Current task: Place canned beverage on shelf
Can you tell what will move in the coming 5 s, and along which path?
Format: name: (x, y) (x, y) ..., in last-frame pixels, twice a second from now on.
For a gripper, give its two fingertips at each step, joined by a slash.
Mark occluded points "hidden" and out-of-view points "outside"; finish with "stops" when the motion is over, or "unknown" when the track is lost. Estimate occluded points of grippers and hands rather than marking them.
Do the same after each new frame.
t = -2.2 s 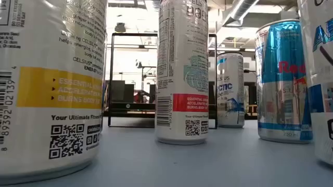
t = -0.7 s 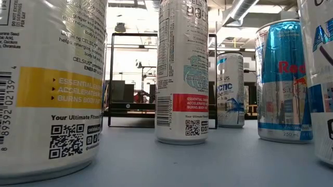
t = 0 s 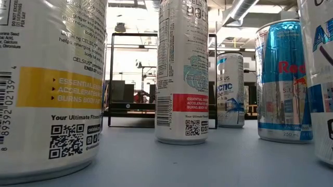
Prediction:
robot's left gripper: (92, 62)/(93, 38) (92, 65)/(94, 41) (92, 65)/(94, 40) (90, 65)/(95, 41) (94, 48)/(92, 21) (95, 4)/outside outside outside outside outside outside
robot's right gripper: (255, 52)/(254, 58) (255, 52)/(254, 58) (255, 52)/(254, 58) (255, 50)/(254, 58) (254, 49)/(254, 59) (255, 36)/(254, 51) (252, 16)/(251, 30) (236, 11)/(234, 22) (233, 24)/(225, 35) (232, 44)/(220, 52) (234, 60)/(217, 63)

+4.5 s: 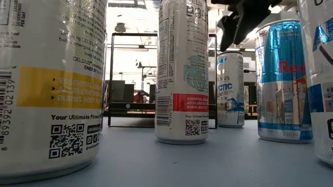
robot's left gripper: outside outside outside outside outside outside outside outside outside (104, 6)/outside (106, 6)/outside
robot's right gripper: (232, 44)/(220, 52) (234, 60)/(217, 63) (234, 62)/(217, 64) (233, 63)/(221, 65) (230, 62)/(219, 64) (236, 59)/(231, 63) (205, 40)/(208, 43) (168, 48)/(172, 50) (167, 59)/(170, 59) (172, 64)/(174, 64) (171, 66)/(173, 66)

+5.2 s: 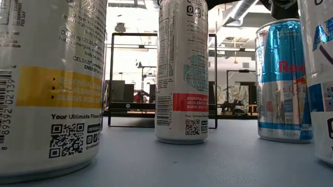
robot's left gripper: (106, 6)/outside (106, 6)/outside (108, 8)/outside (115, 16)/outside (139, 28)/(146, 11) (163, 37)/(166, 30) (171, 51)/(171, 46) (174, 58)/(173, 53) (174, 65)/(173, 61) (175, 64)/(173, 60) (170, 63)/(172, 59)
robot's right gripper: (171, 66)/(173, 66) (175, 67)/(176, 67) (174, 66)/(175, 67) (172, 65)/(173, 66) (179, 38)/(180, 41) (194, 18)/(195, 23) (199, 20)/(200, 26) stops

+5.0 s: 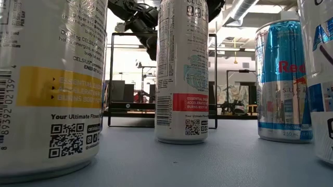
white and blue Celsius can: hidden hidden (154, 77) (155, 82) (157, 87) stops
robot's left gripper: (170, 63)/(172, 59) (160, 59)/(161, 54) (156, 57)/(153, 54) (156, 62)/(154, 60) (158, 68)/(155, 66) (156, 71)/(154, 70) (155, 69)/(154, 68) (154, 57)/(154, 56) (138, 16)/(142, 13) outside outside
robot's right gripper: (200, 21)/(201, 27) (200, 22)/(201, 27) (200, 23)/(201, 29) (197, 22)/(199, 27) (197, 22)/(199, 27) (197, 22)/(199, 27) (196, 21)/(198, 27) (188, 23)/(191, 28) (171, 46)/(177, 48) (162, 56)/(169, 59) (164, 57)/(166, 58)

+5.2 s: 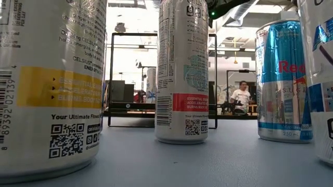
robot's left gripper: outside outside outside (201, 3)/outside outside outside stops
robot's right gripper: (165, 59)/(165, 59) (177, 35)/(177, 35) outside outside outside/(281, 8) (311, 11)/(270, 21) (319, 31)/(276, 38) (317, 26)/(272, 35) (317, 39)/(273, 48) (305, 38)/(269, 47) (280, 32)/(261, 41)

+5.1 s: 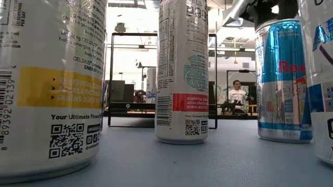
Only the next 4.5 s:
white and blue Celsius can: hidden (237, 69) (205, 68) hidden hidden hidden hidden hidden hidden hidden
robot's left gripper: outside outside outside outside outside outside (164, 9)/outside (175, 35)/(181, 29) (178, 46)/(185, 42) (177, 50)/(184, 48)
robot's right gripper: (274, 31)/(259, 40) (236, 46)/(232, 49) (192, 46)/(191, 48) (181, 55)/(180, 57) (176, 51)/(175, 54) (178, 30)/(178, 36) outside outside outside outside

